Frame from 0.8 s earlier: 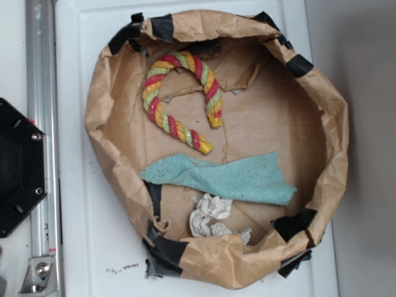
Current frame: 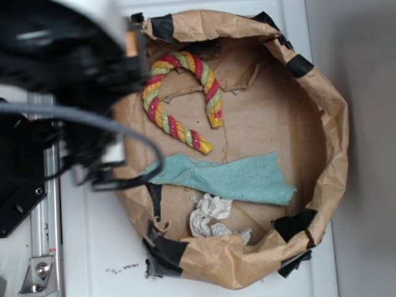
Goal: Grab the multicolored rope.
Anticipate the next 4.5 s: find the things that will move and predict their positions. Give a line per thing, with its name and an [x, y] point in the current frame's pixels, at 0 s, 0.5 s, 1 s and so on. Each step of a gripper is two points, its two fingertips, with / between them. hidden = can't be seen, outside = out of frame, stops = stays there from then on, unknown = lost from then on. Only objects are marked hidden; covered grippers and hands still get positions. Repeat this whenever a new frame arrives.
multicolored twisted rope: [181, 99] [181, 99] [181, 99] [181, 99] [181, 99] [182, 99] [182, 98] [190, 103] [198, 108] [224, 108]
black robot gripper: [113, 152]/[118, 59] [160, 136]/[141, 54] [207, 120]/[165, 50] [216, 115]/[159, 63] [225, 110]/[154, 76] [234, 106]/[160, 83] [243, 102]/[174, 84] [238, 113]/[193, 98] [233, 124]/[211, 111] [242, 124]/[230, 112]

